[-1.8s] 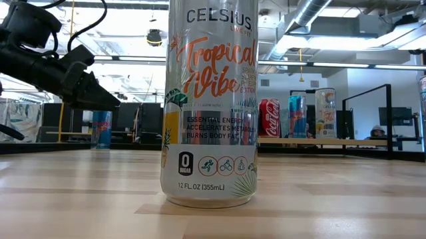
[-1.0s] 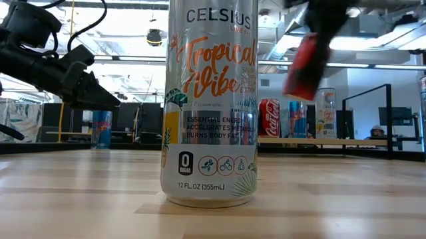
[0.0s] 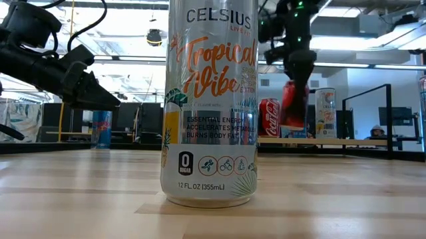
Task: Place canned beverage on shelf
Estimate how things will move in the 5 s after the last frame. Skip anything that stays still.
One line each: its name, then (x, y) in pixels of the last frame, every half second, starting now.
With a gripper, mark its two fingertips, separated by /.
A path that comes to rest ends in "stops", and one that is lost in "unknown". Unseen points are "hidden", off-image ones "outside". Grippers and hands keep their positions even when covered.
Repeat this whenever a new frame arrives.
red Coca-Cola can: (294, 105) (297, 108) (299, 112) (301, 114) (301, 114) (301, 114) (300, 114) (292, 114) (282, 115) (276, 115) (273, 116)
robot's right gripper: (302, 95)/(299, 95) (299, 98)/(304, 99) (298, 98)/(306, 100) (295, 96)/(303, 98) (302, 67)/(310, 72) (323, 84)/(329, 85) (319, 97)/(319, 97) (304, 101)/(304, 101) (295, 107)/(295, 107) (285, 105)/(285, 105) (282, 103)/(282, 103)

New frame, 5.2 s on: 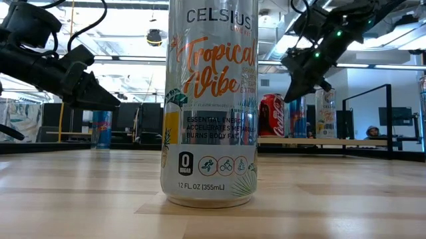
blue Red Bull can: (424, 118) (424, 118) (424, 118) (424, 118) (424, 118) (424, 118) (424, 118) (424, 118) (424, 118) (395, 94) (324, 88)
robot's right gripper: (285, 101)/(285, 101) (313, 62)/(313, 62) (409, 28)/(410, 29) outside outside outside outside outside outside (390, 69)/(403, 73) (323, 71)/(331, 74)

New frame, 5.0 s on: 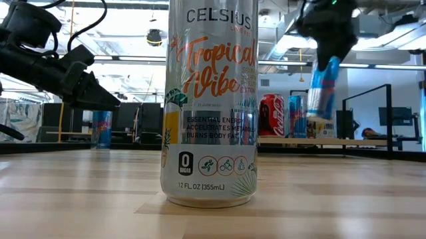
blue Red Bull can: (324, 88) (303, 106) (305, 110) (302, 110) stops
robot's right gripper: (323, 71)/(331, 74) (302, 90)/(308, 90) (302, 95)/(310, 95) (300, 95)/(307, 95) (301, 95)/(308, 96) (301, 99)/(309, 99) (300, 99)/(308, 100) (299, 99)/(308, 100) (299, 99)/(308, 99) (303, 95)/(314, 96) (296, 61)/(306, 64)

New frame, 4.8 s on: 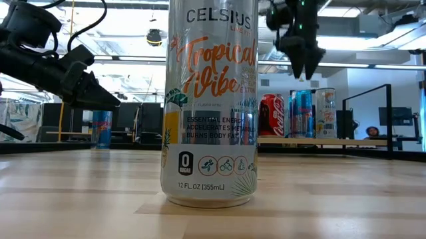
white Celsius can: (210, 101) (210, 101) (210, 101) (210, 101) (210, 101) (212, 101) (214, 101) (212, 101) (298, 46) (342, 66) (340, 88)
robot's right gripper: (299, 78)/(310, 79) (299, 21)/(302, 32) outside outside outside outside/(206, 16) outside/(222, 27) outside/(220, 15) outside (332, 33)/(340, 37) (330, 64)/(343, 64)

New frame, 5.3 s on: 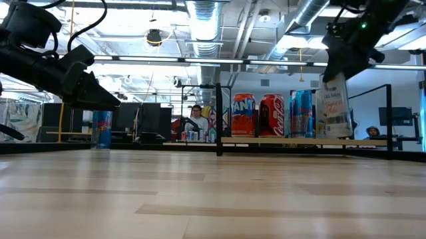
robot's right gripper: (325, 80)/(337, 81) (327, 87)/(339, 88) (324, 87)/(342, 89) (320, 69)/(342, 76) (316, 81)/(342, 83) (319, 90)/(343, 90) (326, 92)/(345, 91) (325, 92)/(341, 90) (326, 94)/(341, 94) (327, 93)/(347, 94) (322, 68)/(340, 73)

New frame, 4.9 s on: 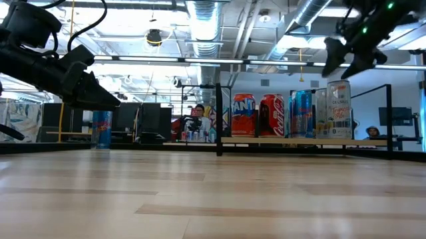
robot's right gripper: (322, 75)/(341, 78) (333, 71)/(345, 81) (361, 105)/(362, 105) (350, 111)/(350, 111) (343, 110)/(344, 110) (344, 110)/(345, 110) (340, 108)/(341, 108) (342, 108)/(342, 108) (340, 92)/(340, 92) (301, 39)/(301, 39) (263, 27)/(263, 27)

